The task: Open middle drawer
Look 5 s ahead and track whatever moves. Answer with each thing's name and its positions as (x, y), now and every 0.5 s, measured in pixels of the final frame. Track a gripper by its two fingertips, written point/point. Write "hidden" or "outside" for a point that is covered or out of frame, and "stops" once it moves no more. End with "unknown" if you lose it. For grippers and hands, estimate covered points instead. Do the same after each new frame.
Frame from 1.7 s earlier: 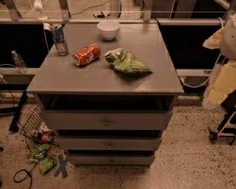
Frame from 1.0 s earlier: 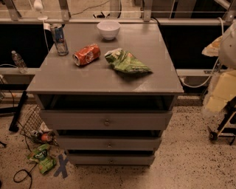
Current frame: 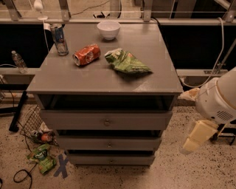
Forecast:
robot gripper: (179, 97)/(183, 151) (171, 106)/(172, 158) (163, 115)/(160, 165) (155, 124)/(150, 171) (149, 133)/(143, 175) (145, 138)/(138, 177) (141, 137)/(134, 175) (136, 133)/(130, 171) (133, 131)/(127, 167) (131, 131)/(125, 164) (130, 132)/(124, 162)

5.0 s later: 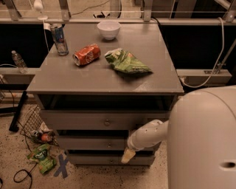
grey wooden drawer with knob: (109, 140) (109, 140) (108, 141) (108, 144) (108, 146) (108, 147) (108, 149) (108, 151) (107, 153) (107, 155) (107, 156)
robot gripper: (130, 132)/(124, 162) (129, 133)/(123, 154) (128, 134)/(123, 147) (127, 139)/(123, 152) (127, 141)/(123, 154) (126, 143)/(123, 155) (126, 147)/(122, 159) (126, 151)/(122, 163) (126, 156)/(122, 169) (126, 162)/(122, 175) (126, 164)/(122, 177)

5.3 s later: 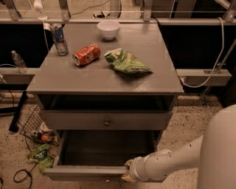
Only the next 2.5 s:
robot gripper: (125, 164)/(122, 177) (126, 163)/(122, 180) (128, 160)/(121, 188) (132, 154)/(124, 188) (144, 152)/(134, 188) (155, 149)/(144, 188)

